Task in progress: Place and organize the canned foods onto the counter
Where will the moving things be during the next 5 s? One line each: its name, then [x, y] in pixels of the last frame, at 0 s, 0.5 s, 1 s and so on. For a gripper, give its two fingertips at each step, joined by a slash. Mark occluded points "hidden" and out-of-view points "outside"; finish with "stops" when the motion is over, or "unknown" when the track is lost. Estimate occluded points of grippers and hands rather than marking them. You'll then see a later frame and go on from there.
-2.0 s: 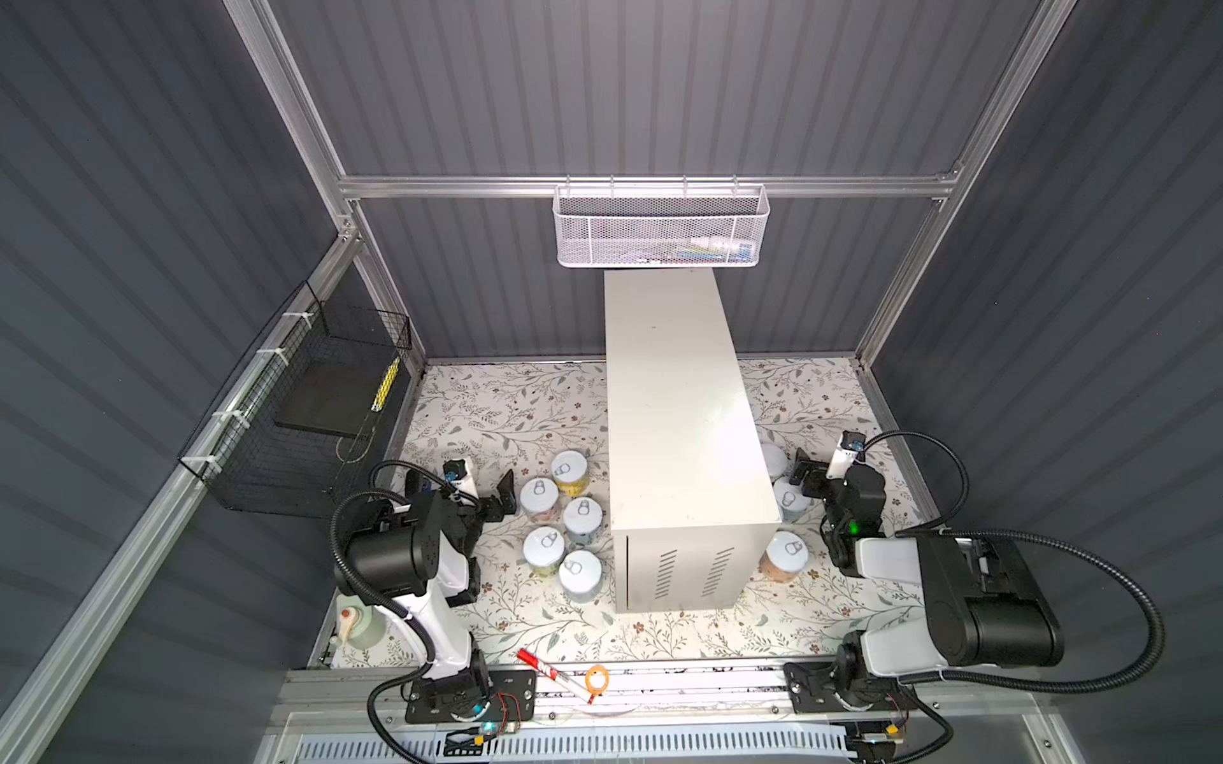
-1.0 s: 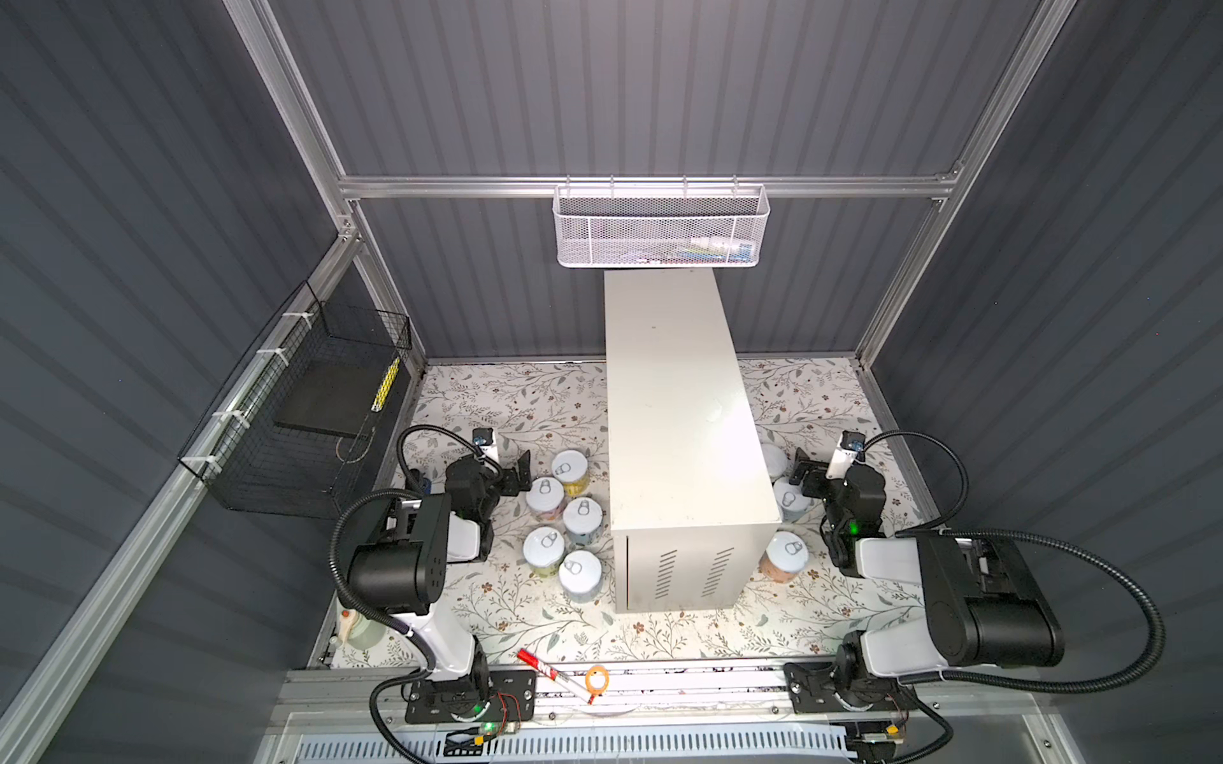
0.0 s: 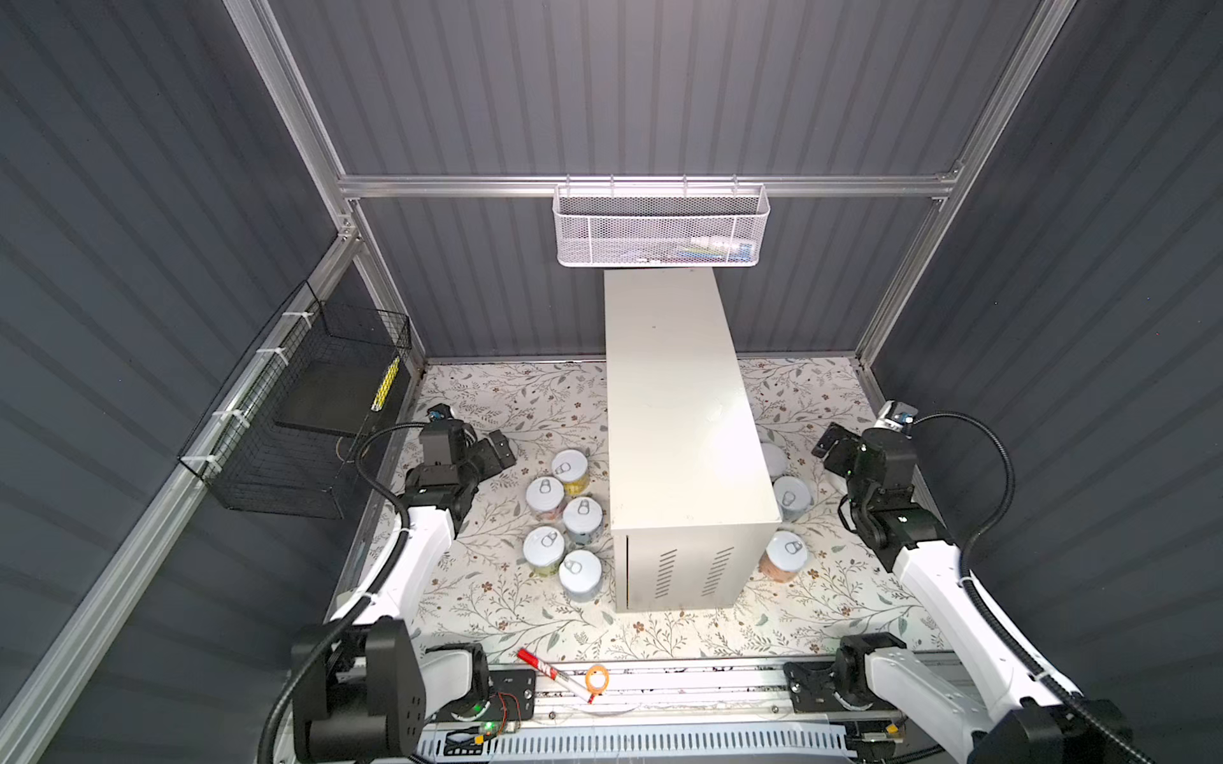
green-labelled can: [545, 552] [545, 552] hidden hidden hidden hidden hidden hidden hidden [590, 376] [616, 372]
robot's left gripper: [463, 460]/[507, 441] [493, 496]/[542, 481] [522, 549]/[574, 540] [518, 544]/[568, 533] [519, 553]/[564, 540] [519, 549]/[559, 533] [516, 552]/[550, 538] [513, 514]/[552, 504] [503, 412]/[550, 415] [570, 370]/[612, 382] [598, 364]/[638, 382]
robot's right gripper: [832, 426]/[883, 449] [803, 466]/[855, 485] [787, 482]/[837, 497] [776, 489]/[825, 504] [769, 490]/[817, 505] [762, 493]/[809, 507] [759, 491]/[805, 504] [759, 484]/[806, 496] [766, 479]/[813, 493] stops

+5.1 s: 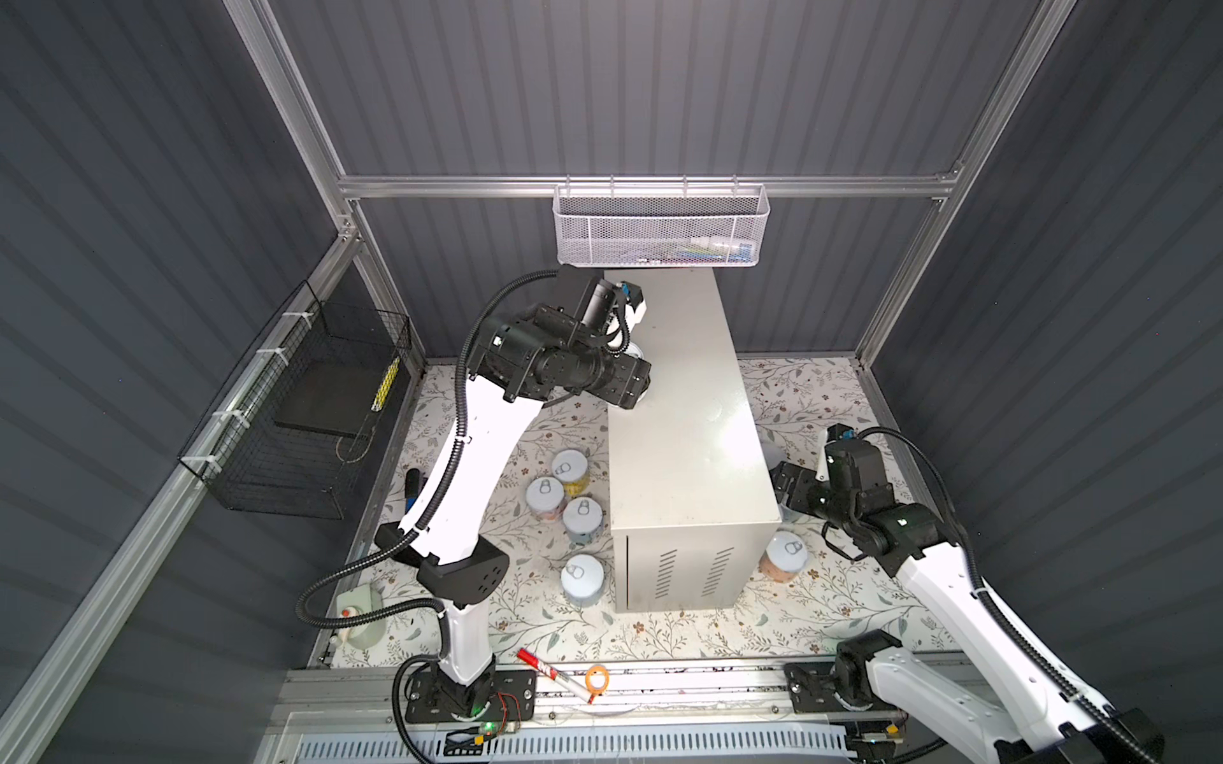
green-labelled can: [623, 371] [631, 367] [640, 365] [640, 365] [640, 365] [640, 365] [639, 363] [636, 351] [671, 309] [691, 282] [692, 274]
robot's left gripper: [603, 365]/[643, 383] [614, 359]/[653, 378] [631, 353]/[668, 373] [624, 331]/[674, 358] [565, 304]/[627, 329] [519, 359]/[571, 366] [537, 361]/[580, 365] [536, 359]/[578, 362] [538, 360]/[580, 363] stops
robot's right gripper: [770, 475]/[817, 490] [770, 451]/[818, 465] [768, 438]/[815, 450] [775, 414]/[823, 422] [756, 393]/[799, 385] [659, 399]/[697, 379] [629, 379]/[667, 361] [622, 363]/[659, 347] [655, 316]/[692, 307] [682, 284]/[715, 281] [675, 282]/[707, 281]

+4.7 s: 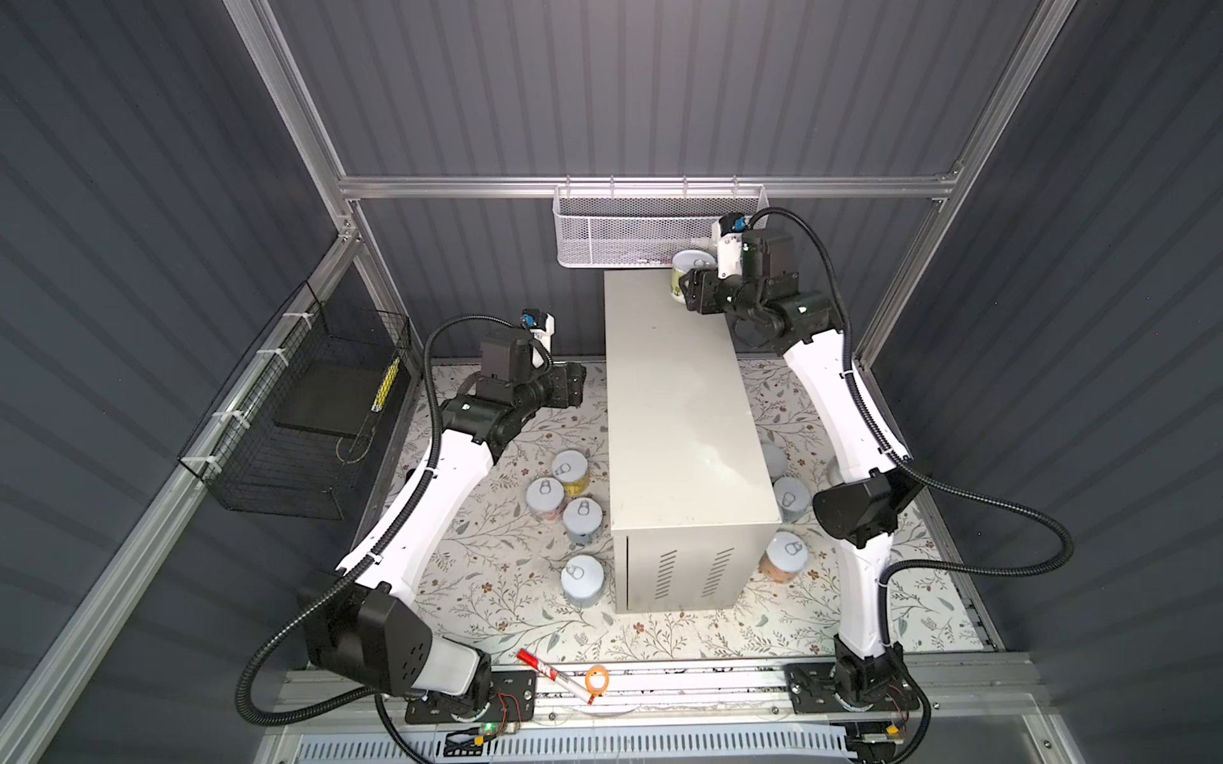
robot's left gripper: [543, 368]/[583, 371] [543, 367]/[585, 369] [522, 399]/[572, 400] [521, 477]/[574, 479] [543, 543]/[594, 547] [556, 575]/[607, 577] [555, 575]/[605, 575] [552, 575]/[598, 572] [527, 571]/[578, 563] [539, 581]/[580, 573] [528, 563]/[567, 557]
robot's right gripper: [679, 281]/[711, 279] [674, 279]/[708, 279] [696, 294]/[739, 292] [764, 407]/[816, 407] [779, 467]/[835, 474] [770, 471]/[825, 478] [771, 474]/[825, 481] [765, 475]/[818, 482] stops

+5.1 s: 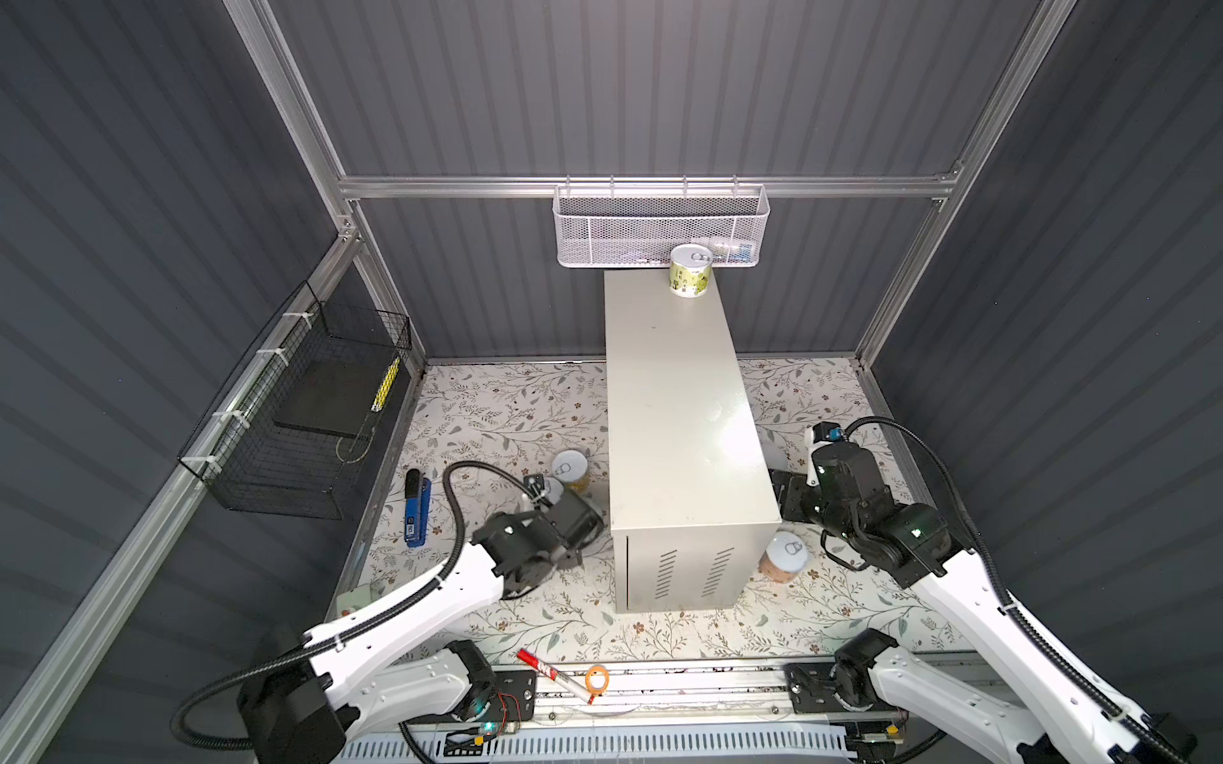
light blue can: hidden hidden [594, 367] [621, 365] [642, 369] [655, 369] [655, 371] [655, 371] [654, 368] [653, 361] [651, 335]
robot's left gripper: [526, 546]/[565, 539] [513, 432]/[556, 434] [562, 364]/[603, 379] [609, 353]/[645, 371] [637, 362]/[671, 382] [645, 354]/[679, 373] [648, 337]/[695, 364] [619, 301]/[674, 327] [573, 296]/[633, 320] [550, 340]/[601, 354] [545, 358]/[596, 369]
robot's right gripper: [760, 480]/[811, 487] [769, 473]/[822, 481] [776, 460]/[829, 468] [779, 449]/[833, 456] [774, 425]/[827, 431] [767, 400]/[817, 404] [756, 390]/[802, 392] [718, 400]/[761, 390] [664, 401]/[698, 387] [639, 381]/[675, 368] [632, 348]/[669, 336]

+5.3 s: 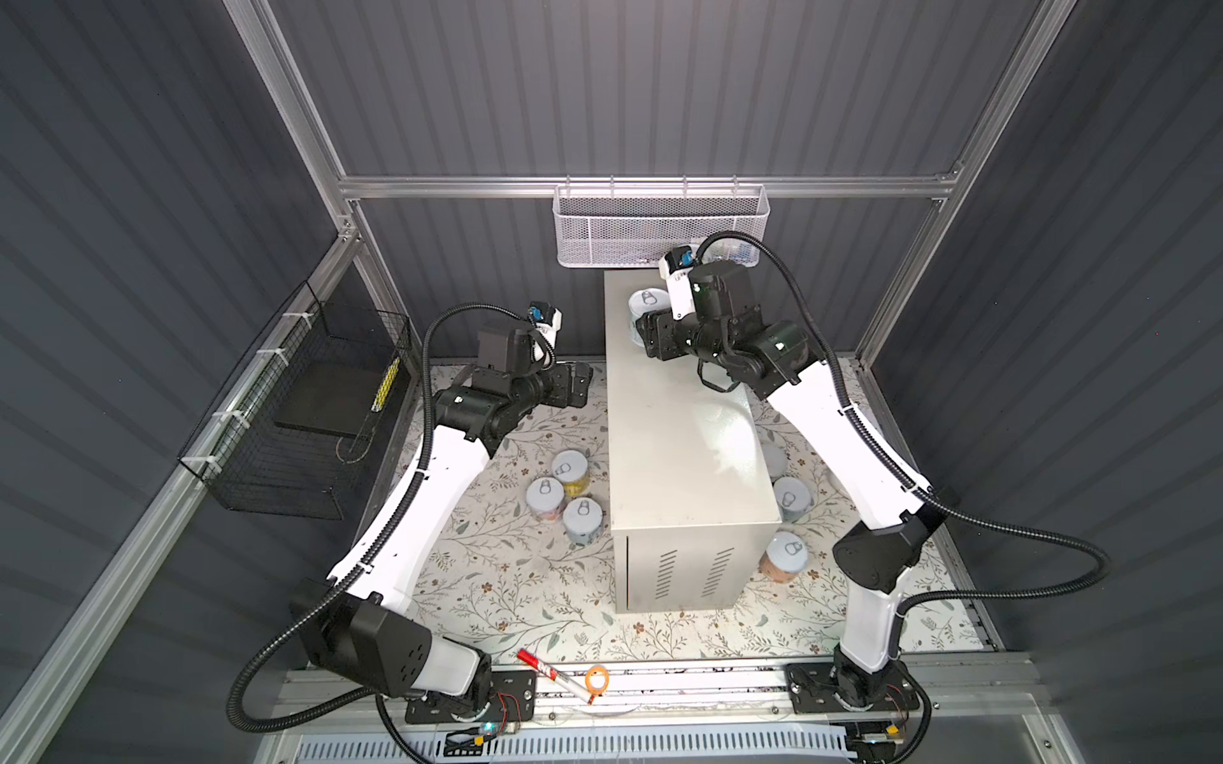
light blue can: [650, 317] [650, 297] [645, 285] [640, 278] stops
robot's left gripper: [540, 363]/[590, 372] [541, 365]/[591, 373] [541, 366]/[591, 373] [541, 370]/[589, 376] [542, 372]/[590, 378] [534, 405]/[581, 407] [534, 464]/[582, 466] [528, 509]/[576, 508] [538, 510]/[584, 507] [546, 508]/[591, 506] [548, 505]/[592, 503]
robot's right gripper: [637, 324]/[671, 316] [639, 307]/[669, 302] [635, 302]/[661, 300] [630, 294]/[655, 294] [629, 289]/[653, 290] [659, 283]/[694, 278] [781, 397]/[836, 395] [779, 512]/[834, 521] [767, 538]/[820, 552] [761, 547]/[807, 563] [758, 546]/[802, 562]

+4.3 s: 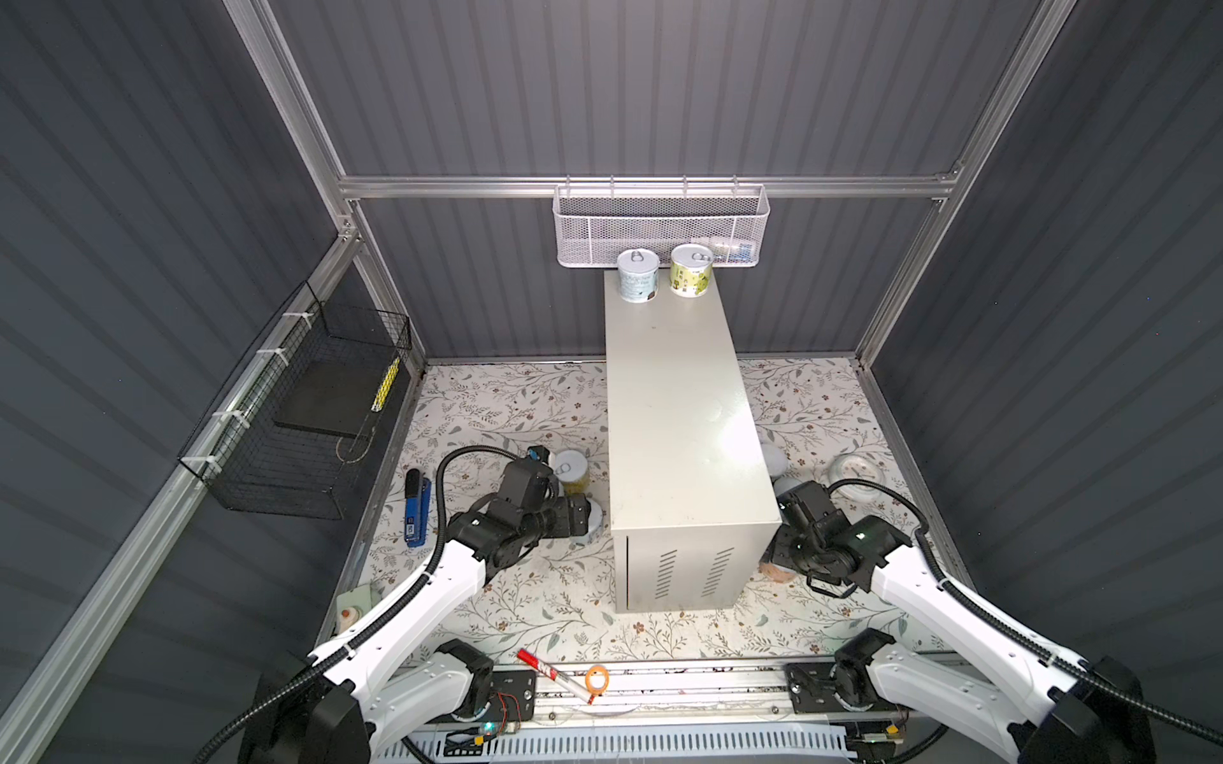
orange-labelled can: [783, 556] [783, 556] [782, 556] [787, 520] [796, 467] [804, 414] [761, 378] [712, 387] [703, 386] stops
robot's left gripper: [544, 509]/[589, 508] [548, 505]/[592, 503] [549, 506]/[593, 505] [552, 502]/[596, 501] [549, 476]/[595, 479] [543, 473]/[590, 477] [545, 475]/[591, 478] [545, 471]/[592, 476] [545, 477]/[592, 481] [543, 475]/[591, 479] [534, 468]/[582, 469]
robot's right gripper: [762, 545]/[811, 560] [760, 544]/[805, 561] [760, 551]/[800, 565] [765, 556]/[803, 569] [791, 483]/[834, 488] [779, 418]/[821, 407] [729, 385]/[765, 366] [690, 402]/[723, 379] [675, 397]/[709, 373] [668, 381]/[708, 354] [710, 395]/[746, 375]

